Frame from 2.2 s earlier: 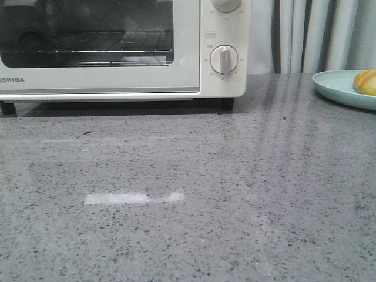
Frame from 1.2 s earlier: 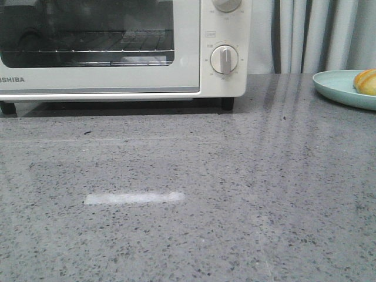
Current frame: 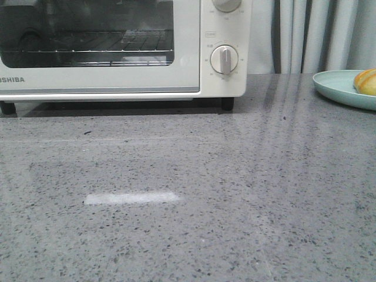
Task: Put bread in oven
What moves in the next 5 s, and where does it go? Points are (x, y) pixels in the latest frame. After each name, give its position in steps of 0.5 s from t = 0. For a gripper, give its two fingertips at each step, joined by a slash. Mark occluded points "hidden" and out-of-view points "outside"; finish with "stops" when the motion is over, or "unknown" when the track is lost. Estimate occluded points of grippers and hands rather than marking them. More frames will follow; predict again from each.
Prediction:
oven door with glass window: (99, 46) (99, 46) (99, 46) (99, 46) (99, 46) (99, 46) (99, 46) (99, 46) (99, 46) (99, 46) (100, 71)

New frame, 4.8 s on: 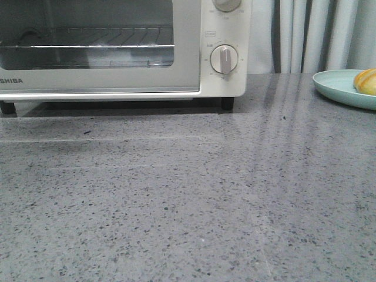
oven door with glass window: (99, 47) (100, 115) (100, 120) (100, 123) stops
golden croissant bread: (367, 82) (367, 82) (367, 82) (367, 82) (367, 81) (367, 80) (367, 79) hidden hidden (86, 14) (89, 41)
black right gripper: outside outside outside outside outside outside outside outside outside (116, 32)/(125, 22) (104, 48)/(138, 36)

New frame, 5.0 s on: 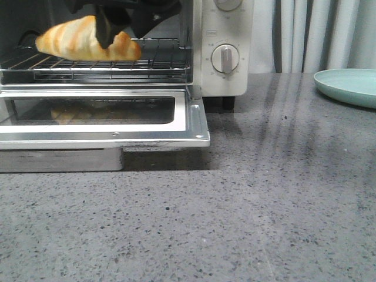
black right gripper: (104, 48)/(137, 37) (99, 42)/(149, 29) outside outside outside outside outside outside outside outside outside

